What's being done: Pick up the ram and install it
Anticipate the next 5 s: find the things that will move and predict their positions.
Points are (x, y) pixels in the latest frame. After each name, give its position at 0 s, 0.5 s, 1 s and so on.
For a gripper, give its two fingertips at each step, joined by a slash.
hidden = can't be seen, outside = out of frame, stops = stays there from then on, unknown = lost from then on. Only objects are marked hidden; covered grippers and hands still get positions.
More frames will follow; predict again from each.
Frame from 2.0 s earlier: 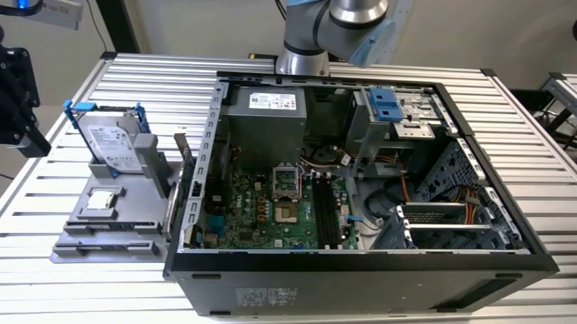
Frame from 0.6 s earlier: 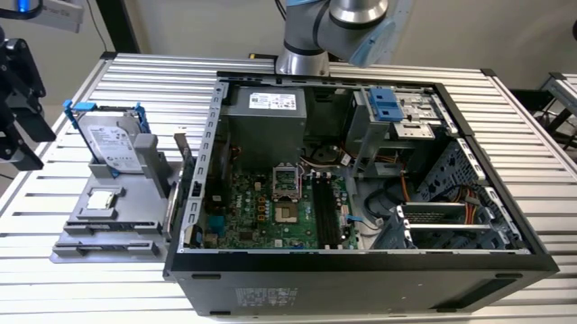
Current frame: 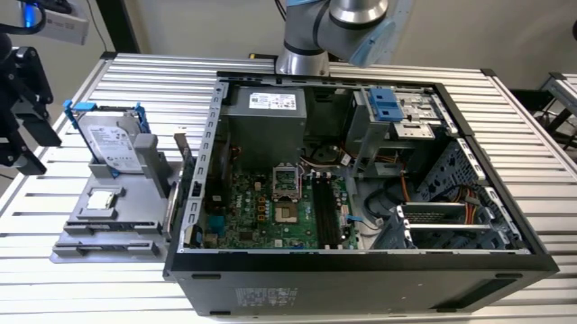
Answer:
gripper: (54, 122)/(22, 181) (58, 126)/(26, 184) (60, 128)/(28, 187) (62, 132)/(31, 190) (64, 134)/(34, 192) (68, 137)/(39, 194) (71, 139)/(42, 196) (74, 141)/(45, 198) (75, 144)/(45, 200) (77, 148)/(48, 203) (78, 151)/(49, 207)

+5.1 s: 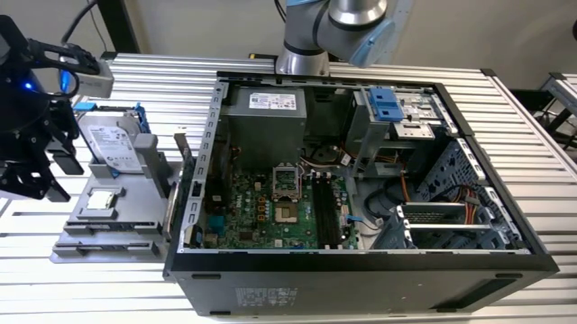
gripper: (78, 152)/(49, 208) (79, 156)/(50, 212) (80, 159)/(52, 215) (82, 163)/(54, 219) (84, 166)/(57, 222) (86, 169)/(60, 224) (88, 173)/(62, 228) (89, 177)/(64, 232) (91, 181)/(66, 235) (92, 186)/(68, 240) (93, 192)/(69, 247)

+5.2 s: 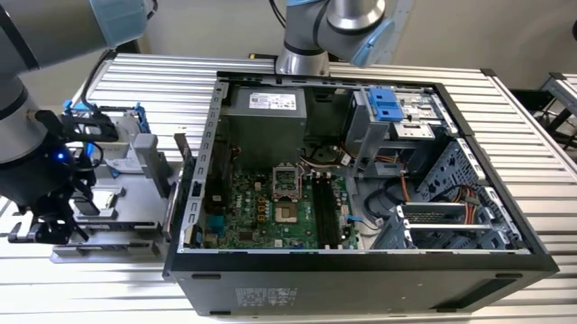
gripper: (93, 195)/(70, 249) (93, 201)/(70, 256) (94, 207)/(71, 262) (95, 211)/(72, 266) (98, 215)/(76, 269) (101, 216)/(79, 270) stops

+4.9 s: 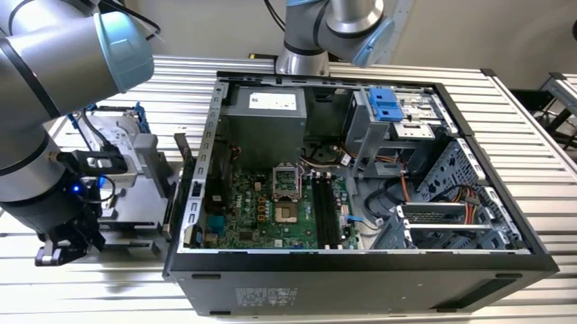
gripper: (102, 217)/(81, 270) (96, 243)/(94, 248) (95, 245)/(95, 245) (95, 245)/(95, 245) (95, 245)/(95, 245) (95, 245)/(95, 245) (94, 244)/(94, 244) (92, 242)/(92, 242) (91, 241)/(91, 241) stops

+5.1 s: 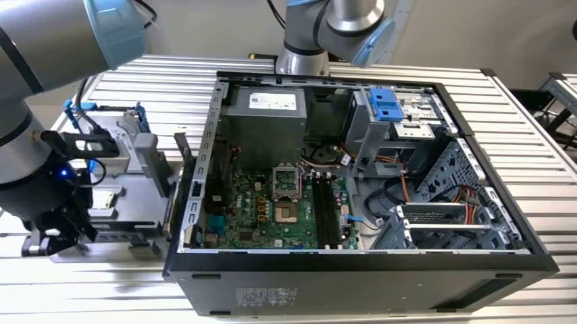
RAM stick: (98, 238) (97, 236) (96, 234) (95, 233) (95, 232) (94, 232) (93, 230) (91, 228) (90, 226) (89, 223) (88, 220)
gripper: (88, 237)/(88, 237) (86, 235)/(86, 235) (84, 233)/(84, 233) (84, 232)/(84, 232) (84, 232)/(84, 232) (84, 231)/(84, 231) (83, 230)/(83, 230) (81, 228)/(81, 228) (79, 226)/(79, 226) (77, 223)/(77, 223) (76, 218)/(76, 218)

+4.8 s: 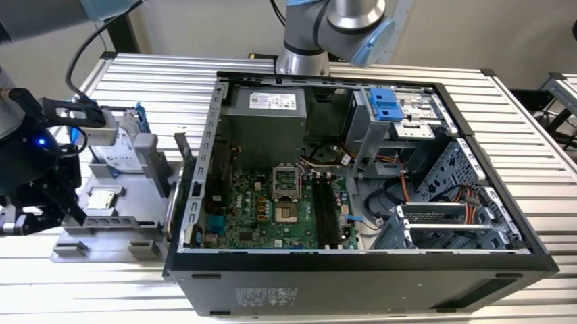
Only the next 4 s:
RAM stick: (88, 221) (88, 217) (86, 214) (85, 210) (84, 205) (83, 201) (81, 199) (80, 195) (78, 191)
gripper: (76, 220)/(76, 220) (76, 214)/(76, 214) (74, 212)/(74, 212) (73, 209)/(73, 209) (72, 203)/(72, 203) (71, 199)/(71, 199) (69, 197)/(69, 197) (67, 194)/(67, 194) (65, 190)/(65, 190)

